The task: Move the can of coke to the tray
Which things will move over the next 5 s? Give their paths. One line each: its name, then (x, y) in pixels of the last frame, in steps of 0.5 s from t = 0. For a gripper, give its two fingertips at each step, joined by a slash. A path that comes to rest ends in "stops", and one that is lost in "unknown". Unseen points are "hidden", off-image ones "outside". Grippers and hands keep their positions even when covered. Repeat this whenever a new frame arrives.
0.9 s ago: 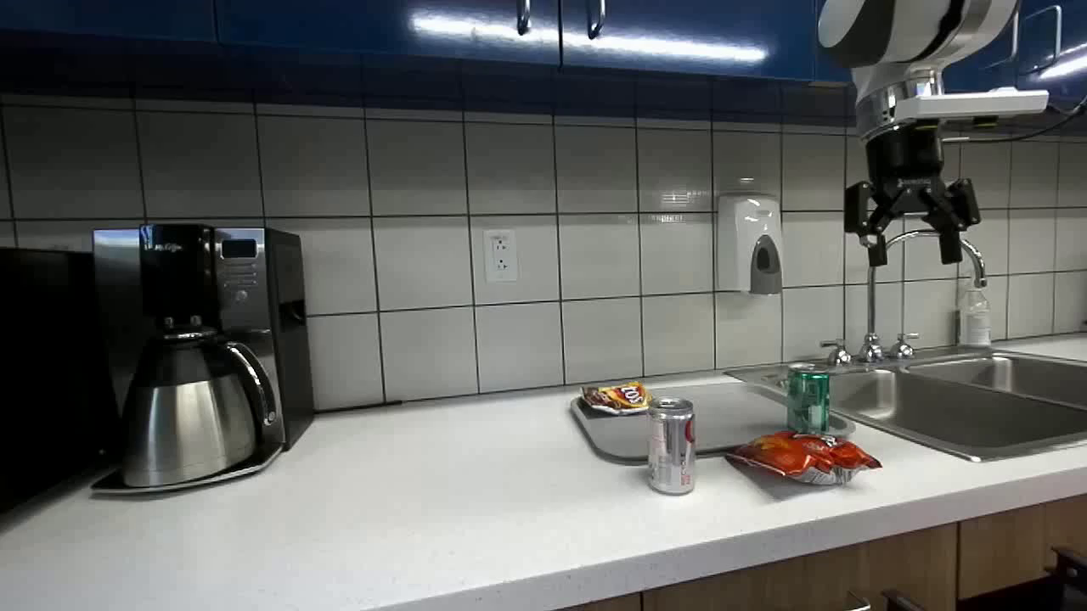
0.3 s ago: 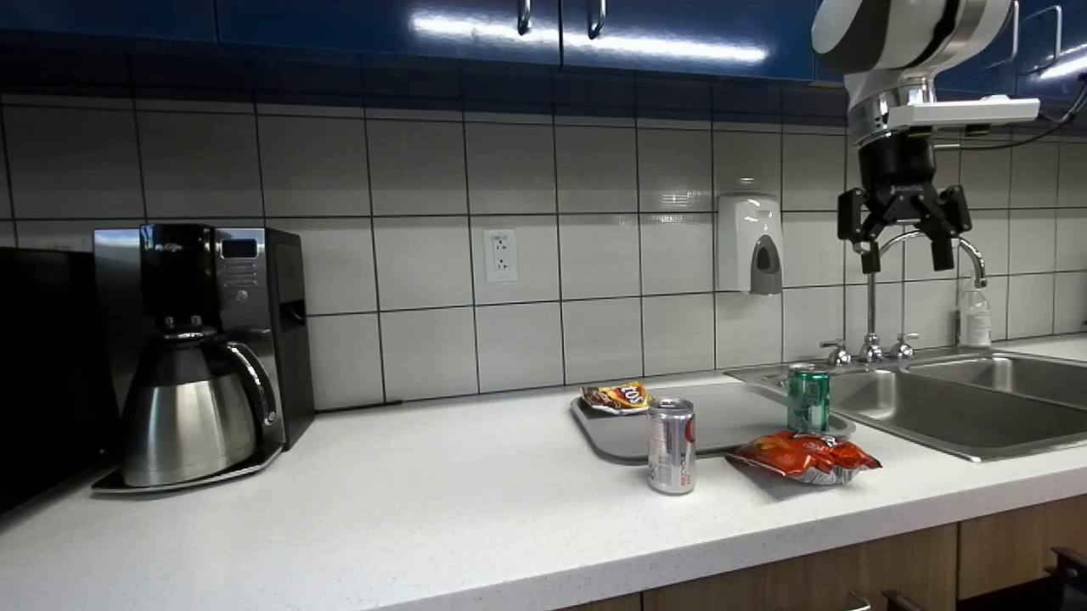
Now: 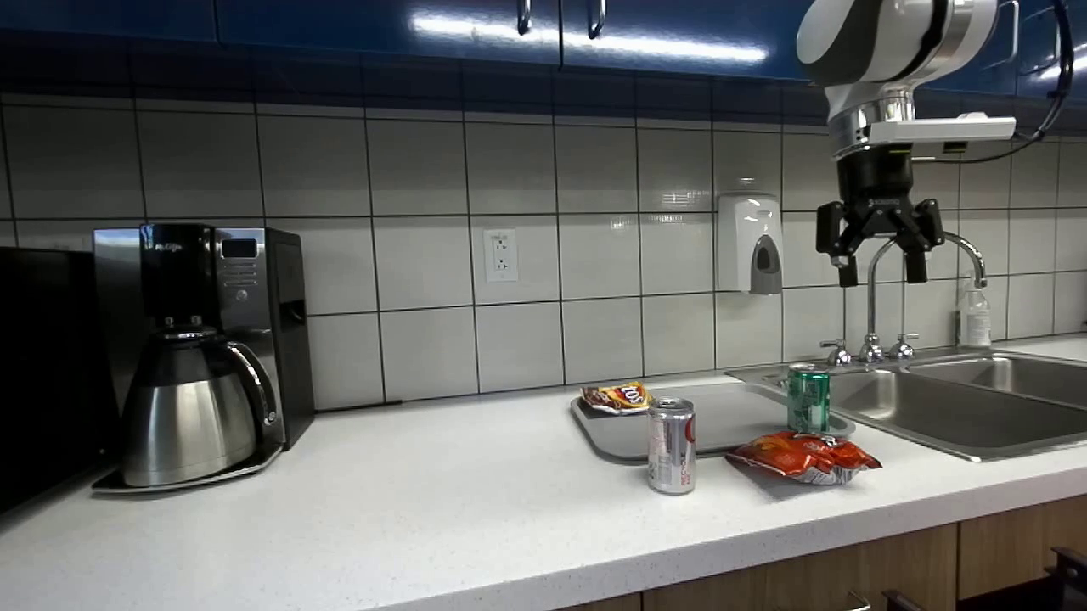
gripper: (914, 282)/(855, 286) (869, 303)/(815, 308) (826, 313)/(773, 319) (781, 325)/(729, 335) (742, 343)/(686, 356) (721, 363)/(664, 377) (708, 388)/(652, 403) (699, 404)/(643, 421) (695, 416)/(640, 433) (700, 422)/(645, 439) (694, 434)/(657, 445)

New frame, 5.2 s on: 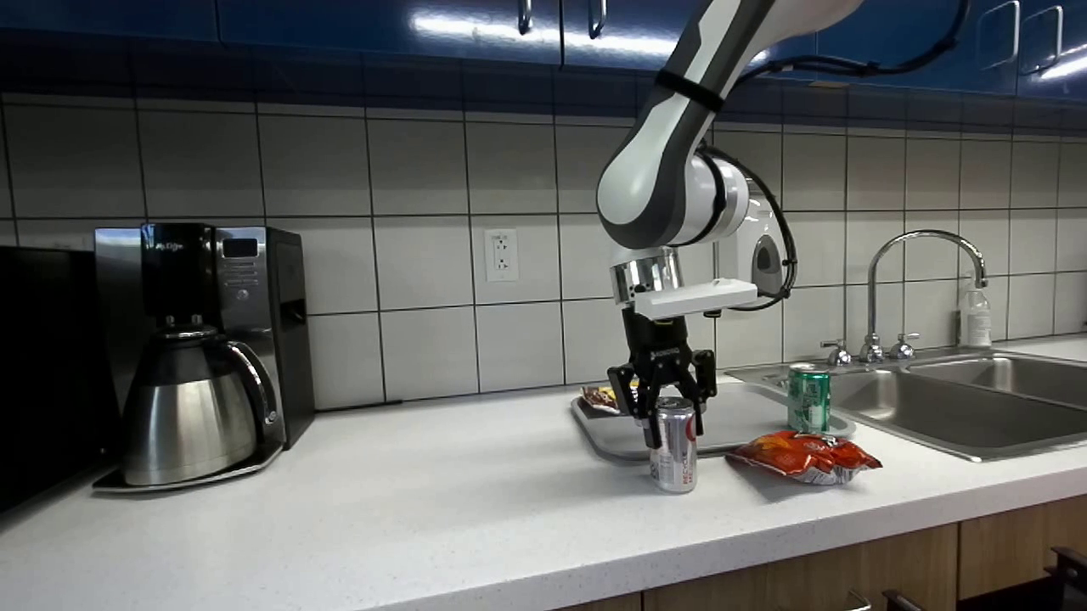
silver Diet Coke can: (674, 445) (667, 435) (657, 415) (653, 400) (647, 393) (647, 402) (643, 407) stops
gripper: (694, 434)/(657, 445) (688, 428)/(651, 439) (677, 403)/(640, 413) (675, 389)/(639, 399) (668, 385)/(632, 394) (665, 394)/(630, 402) (663, 401)/(629, 409) (660, 388)/(609, 399) (670, 378)/(619, 388) (668, 356)/(617, 364) (673, 334)/(621, 341)

